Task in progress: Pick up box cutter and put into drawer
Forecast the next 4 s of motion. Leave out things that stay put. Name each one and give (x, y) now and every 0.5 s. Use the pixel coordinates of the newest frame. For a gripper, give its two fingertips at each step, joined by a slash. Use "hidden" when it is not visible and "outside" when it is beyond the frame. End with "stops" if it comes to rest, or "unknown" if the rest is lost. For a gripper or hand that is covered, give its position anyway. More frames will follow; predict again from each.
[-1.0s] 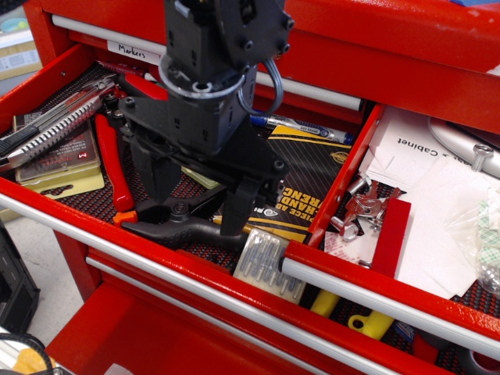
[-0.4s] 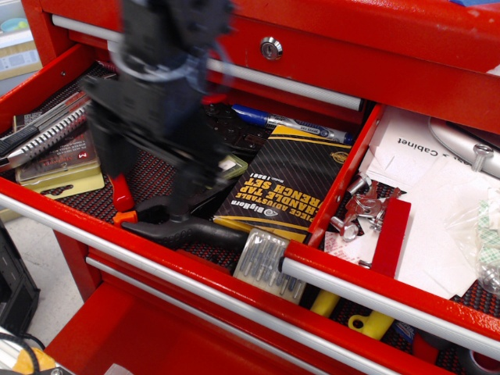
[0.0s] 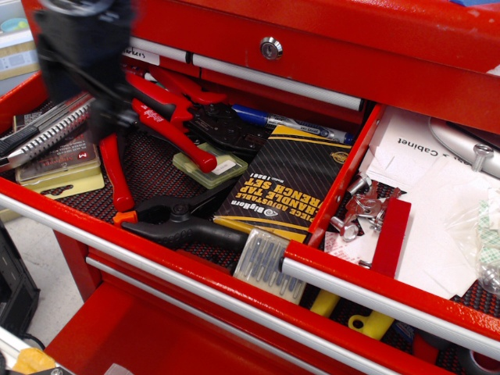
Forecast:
silver box cutter: (48, 127) (48, 127) (45, 121) (46, 113) (50, 110) (154, 62) (301, 49) (374, 58) (353, 142)
black robot gripper: (59, 103)/(100, 142) (37, 107)/(69, 143) (23, 106)/(49, 140) (34, 107)/(54, 139) (31, 108)/(49, 140) (135, 65)/(146, 97) (297, 48)/(317, 81) (376, 51)/(404, 94) (383, 40)/(430, 105)

